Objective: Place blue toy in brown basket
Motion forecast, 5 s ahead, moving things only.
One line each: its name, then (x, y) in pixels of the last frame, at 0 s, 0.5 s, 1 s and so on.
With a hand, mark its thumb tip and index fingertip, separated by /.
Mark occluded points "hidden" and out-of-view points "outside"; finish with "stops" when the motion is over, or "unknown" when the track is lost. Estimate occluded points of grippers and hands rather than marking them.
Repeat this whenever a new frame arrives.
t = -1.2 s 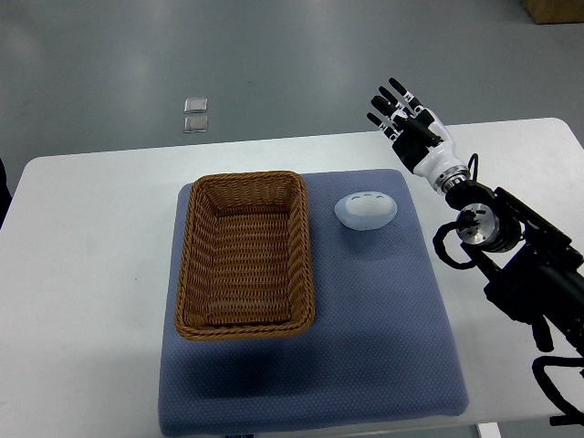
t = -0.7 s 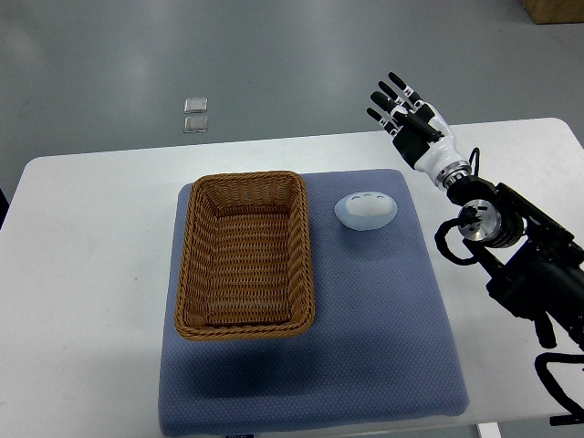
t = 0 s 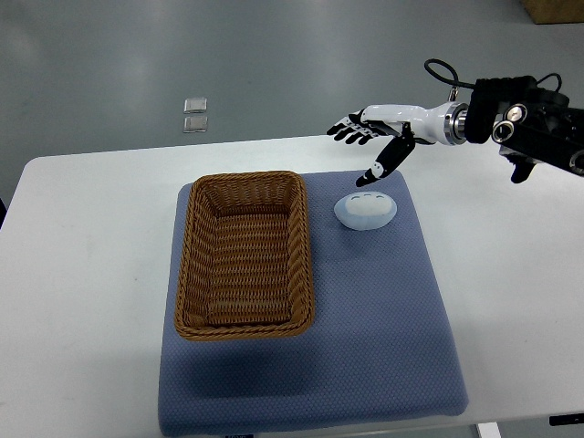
pale blue oval plush toy: (366, 211) (366, 211) (366, 211) (367, 219) (342, 165) (310, 178) (278, 211) (257, 234) (252, 241) stops
black and white five-fingered robot hand: (359, 183)/(329, 132) (370, 209)/(331, 168) (375, 229)/(341, 187) (370, 235)/(349, 202) (344, 179)/(328, 143) (311, 192)/(295, 156) (277, 225)/(262, 190) (253, 242)/(234, 207) (242, 237)/(216, 197) (254, 154)/(245, 111) (334, 93)/(344, 61)

